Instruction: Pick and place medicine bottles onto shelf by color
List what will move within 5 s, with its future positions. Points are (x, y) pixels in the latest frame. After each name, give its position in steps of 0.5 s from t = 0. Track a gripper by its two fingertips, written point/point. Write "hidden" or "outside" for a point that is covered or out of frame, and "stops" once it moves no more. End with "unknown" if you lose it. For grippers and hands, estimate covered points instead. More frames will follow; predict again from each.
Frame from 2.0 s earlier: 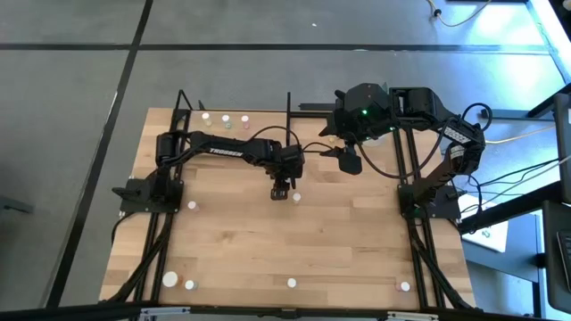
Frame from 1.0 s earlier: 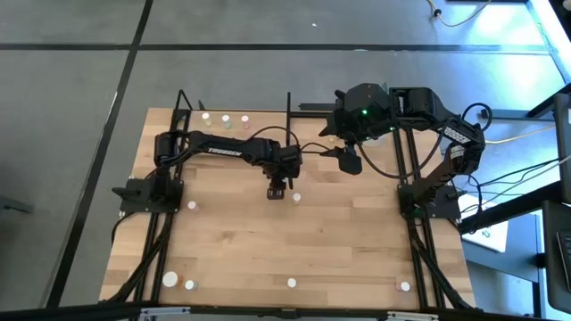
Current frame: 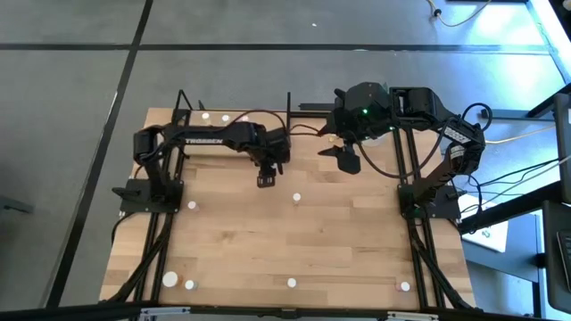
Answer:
robot's left gripper: (273, 165)/(273, 175) (264, 150)/(266, 160) (261, 131)/(264, 140) (263, 117)/(267, 126) (266, 115)/(270, 123) (267, 115)/(271, 123) (268, 118)/(272, 126) (268, 118)/(272, 126) (267, 119)/(271, 127) (267, 120)/(270, 128) (264, 114)/(268, 122)
robot's right gripper: (318, 154)/(318, 135) (317, 153)/(317, 134) (314, 150)/(314, 131) (312, 144)/(313, 125) stops

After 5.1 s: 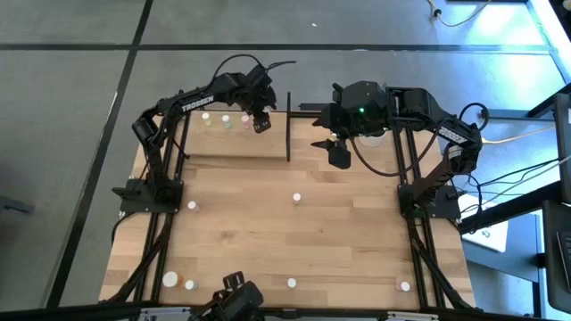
robot's left gripper: (265, 112)/(268, 121) (267, 120)/(270, 129) (267, 120)/(270, 128) (268, 120)/(271, 129) (266, 117)/(271, 130) (265, 115)/(270, 129) (264, 109)/(269, 124) (247, 114)/(253, 130) (220, 138)/(230, 153) (196, 169)/(205, 184) (187, 188)/(197, 203)
robot's right gripper: (312, 144)/(313, 125) (312, 144)/(313, 125) (312, 144)/(313, 125) (312, 144)/(313, 125) (312, 144)/(313, 125) (312, 144)/(313, 125) (312, 144)/(313, 125) (312, 144)/(313, 125) (311, 144)/(313, 125) (315, 164)/(309, 146) (321, 174)/(314, 156)

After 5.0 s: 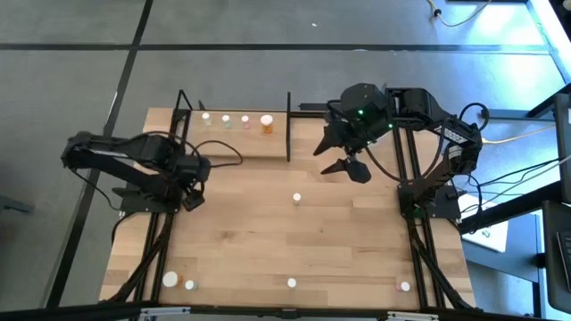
robot's left gripper: (187, 188)/(197, 203) (185, 195)/(195, 210) (189, 198)/(199, 212) (200, 201)/(209, 215) (199, 213)/(206, 229) (201, 200)/(206, 218) (194, 198)/(197, 216) (195, 195)/(198, 213) (195, 195)/(198, 213) (193, 198)/(196, 216) (190, 199)/(193, 215)

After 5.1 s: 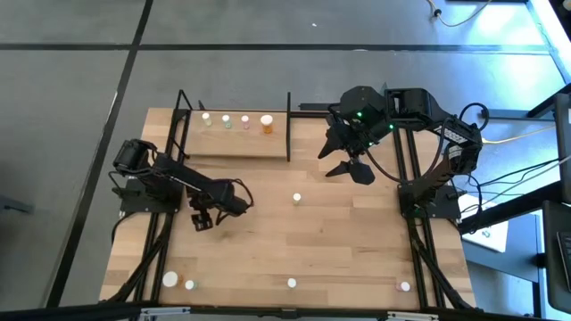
robot's left gripper: (188, 198)/(191, 215) (190, 200)/(193, 214) (190, 202)/(193, 212) (191, 204)/(192, 210) (205, 202)/(206, 208) (221, 177)/(223, 182) (234, 144)/(236, 150) (237, 132)/(237, 138) (242, 131)/(241, 136) stops
robot's right gripper: (326, 176)/(319, 159) (326, 176)/(319, 159) (326, 176)/(319, 159) (326, 176)/(319, 159) (326, 176)/(319, 159) (326, 176)/(319, 159) (324, 175)/(317, 158) (319, 170)/(312, 152) (311, 147)/(311, 128) stops

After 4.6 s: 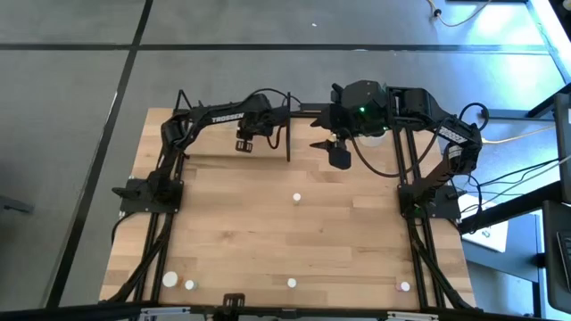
robot's left gripper: (240, 127)/(239, 132) (241, 130)/(240, 135) (241, 130)/(240, 135) (246, 129)/(244, 135) (244, 131)/(242, 136) (246, 131)/(243, 136) (246, 129)/(242, 137) (248, 129)/(244, 140) (251, 123)/(248, 134) (252, 122)/(252, 135) (240, 150)/(241, 164)

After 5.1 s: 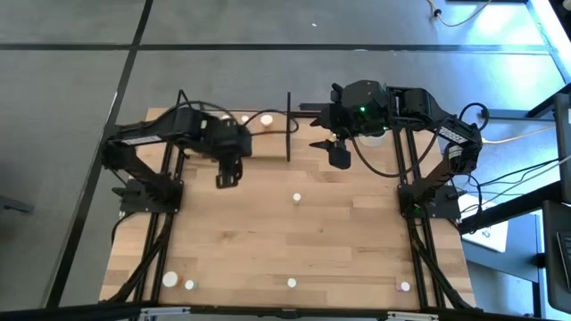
robot's left gripper: (238, 153)/(239, 168) (230, 175)/(232, 190) (223, 175)/(226, 190) (221, 173)/(223, 189) (221, 173)/(223, 189) (221, 172)/(223, 188) (222, 168)/(225, 183) (223, 162)/(227, 177) (223, 161)/(227, 175) (222, 169)/(225, 183) (222, 169)/(225, 183)
robot's right gripper: (310, 145)/(311, 126) (310, 151)/(309, 132) (311, 185)/(306, 168) (300, 196)/(294, 181) (308, 206)/(305, 192) (303, 212)/(305, 198) (302, 209)/(307, 197) (302, 206)/(306, 194) (298, 207)/(303, 195) (294, 206)/(298, 193) (294, 204)/(297, 194)

